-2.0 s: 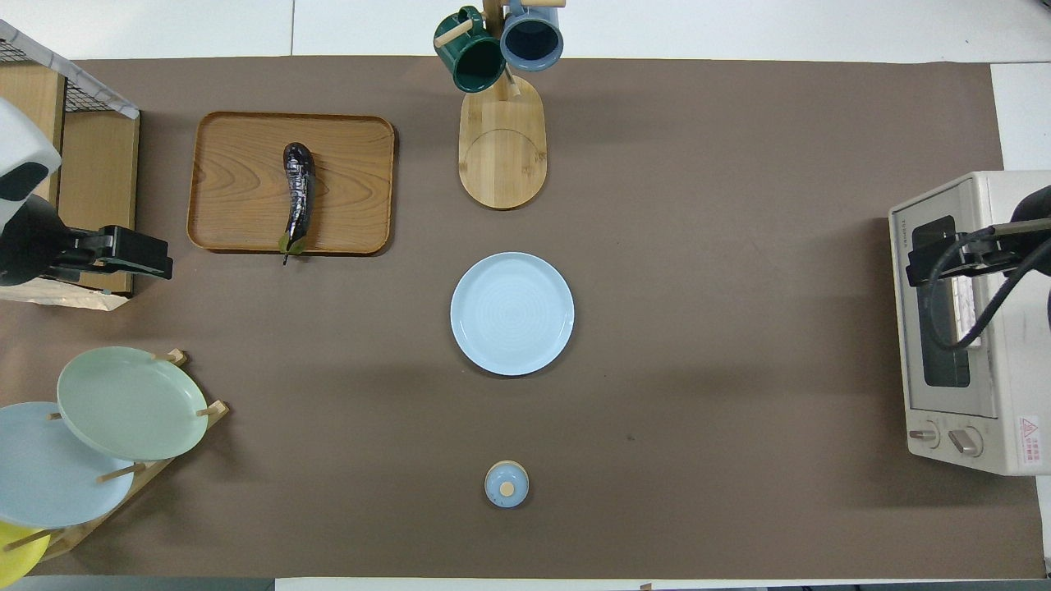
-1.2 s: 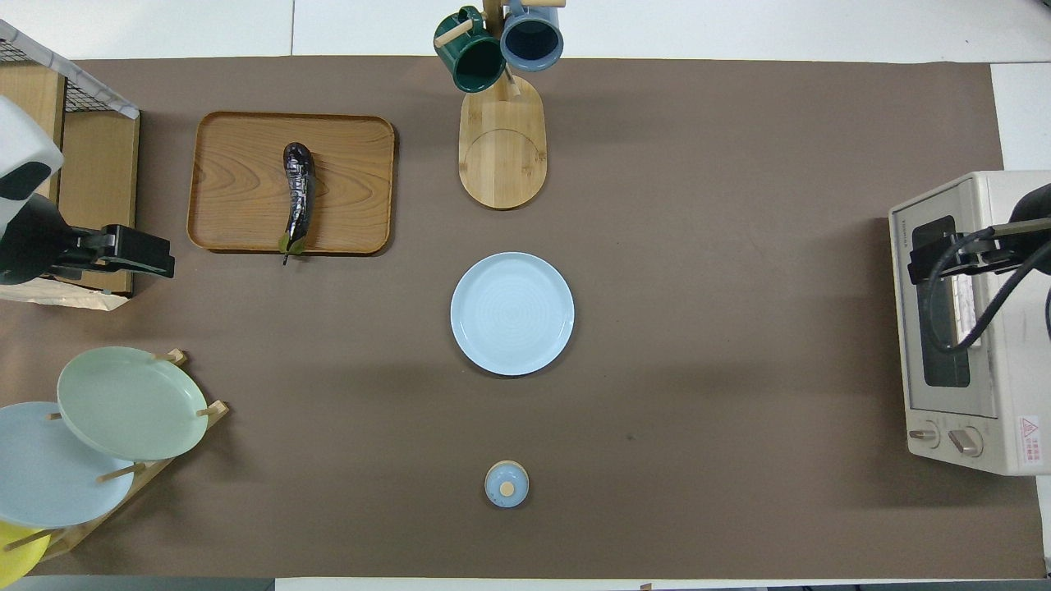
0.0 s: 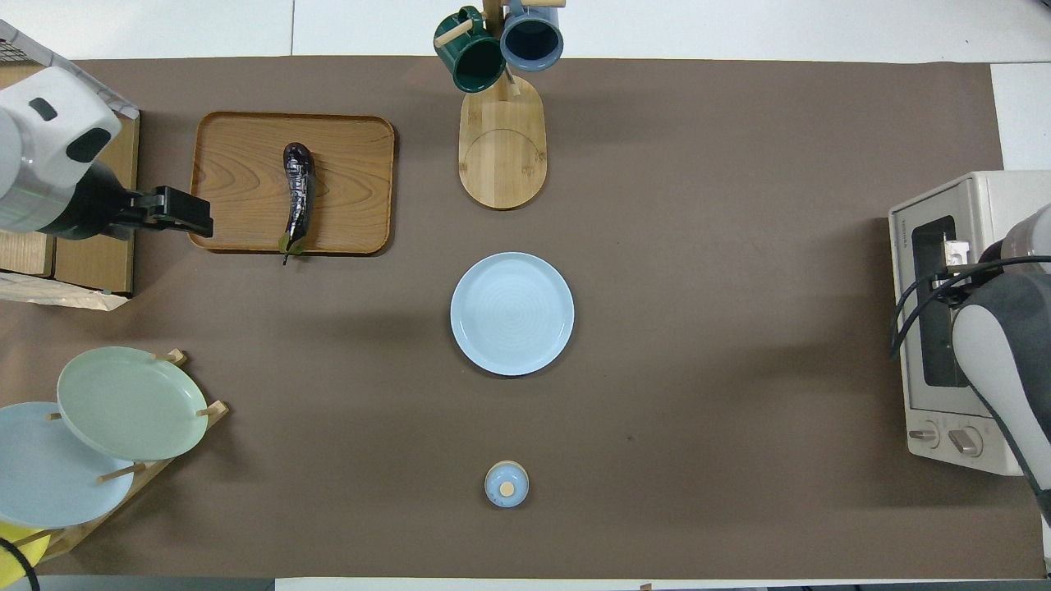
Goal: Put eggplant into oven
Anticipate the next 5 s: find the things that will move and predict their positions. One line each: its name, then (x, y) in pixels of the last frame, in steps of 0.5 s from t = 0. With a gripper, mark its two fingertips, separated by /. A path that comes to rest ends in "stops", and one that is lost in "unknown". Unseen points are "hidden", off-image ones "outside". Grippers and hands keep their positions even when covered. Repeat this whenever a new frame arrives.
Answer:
dark purple eggplant: (299, 199) (299, 199) (299, 199) (299, 198) (294, 189) (293, 177) (414, 232) (509, 319) stops
oven door with glass window: (944, 299) (908, 300) (868, 304) (856, 307) stops
robot's left gripper: (201, 225)/(123, 228) (263, 188)/(200, 188) (307, 179)/(251, 177) (323, 193)/(270, 190) (308, 191)/(290, 190) (308, 177)/(289, 178) (430, 228)/(409, 230) (522, 309)/(502, 311) (527, 317)/(500, 319) (495, 270)/(432, 278) (336, 200)/(265, 205)
robot's right gripper: (956, 298)/(955, 298) (906, 298)/(906, 298) (814, 292)/(813, 292) (792, 293)/(792, 293) (790, 295)/(790, 295) (783, 300)/(783, 300) (744, 291)/(743, 291) (801, 282)/(774, 281) (859, 287)/(791, 285) (845, 283)/(775, 283) (662, 280)/(593, 283)

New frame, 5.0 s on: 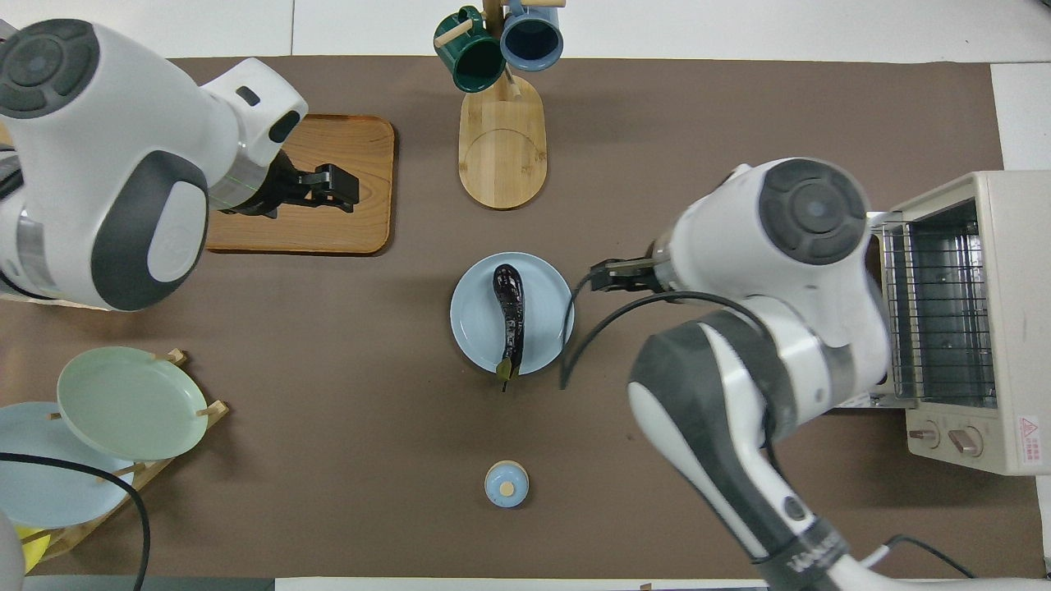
dark purple eggplant: (511, 322) hidden (511, 322) (511, 322) (547, 311) (672, 253) hidden hidden hidden hidden hidden
light blue plate: (512, 314) (512, 314) (512, 314) (512, 314) (541, 306) (650, 253) hidden (923, 284) (927, 286) (933, 289) (943, 291)
robot's left gripper: (343, 200)/(273, 206) (257, 227)/(182, 223) (225, 263)/(148, 260) (218, 268)/(140, 266) (190, 278)/(106, 275) (177, 272)/(92, 271) (155, 272)/(70, 270) stops
robot's right gripper: (677, 279)/(608, 282) (492, 298)/(429, 303) (480, 301)/(423, 304) (473, 317)/(444, 319) (486, 315)/(484, 315) (594, 271)/(592, 272) (795, 292)/(793, 293) (872, 311)/(870, 311) (875, 314)/(871, 315) (862, 297)/(843, 306) (783, 296)/(782, 296)

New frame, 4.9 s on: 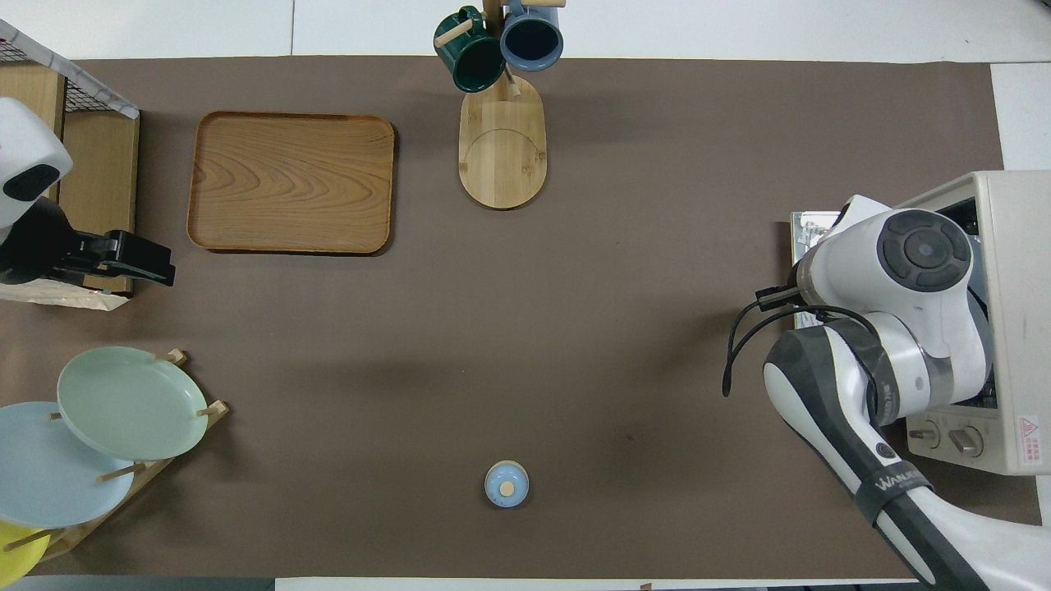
light blue plate: (943, 291) (943, 291) (943, 291) hidden hidden (969, 291) stops
oven door with glass window: (852, 309) (852, 309) (855, 307) hidden (944, 299) stops
robot's right gripper: (786, 294)/(786, 294) (772, 304)/(772, 305) (785, 305)/(784, 305) (835, 289)/(835, 289) (933, 282)/(933, 283) (962, 305)/(961, 306) (981, 280)/(957, 286) (1001, 267)/(921, 281) (1002, 270)/(911, 279) (1004, 280)/(912, 288) (1017, 286)/(925, 292)

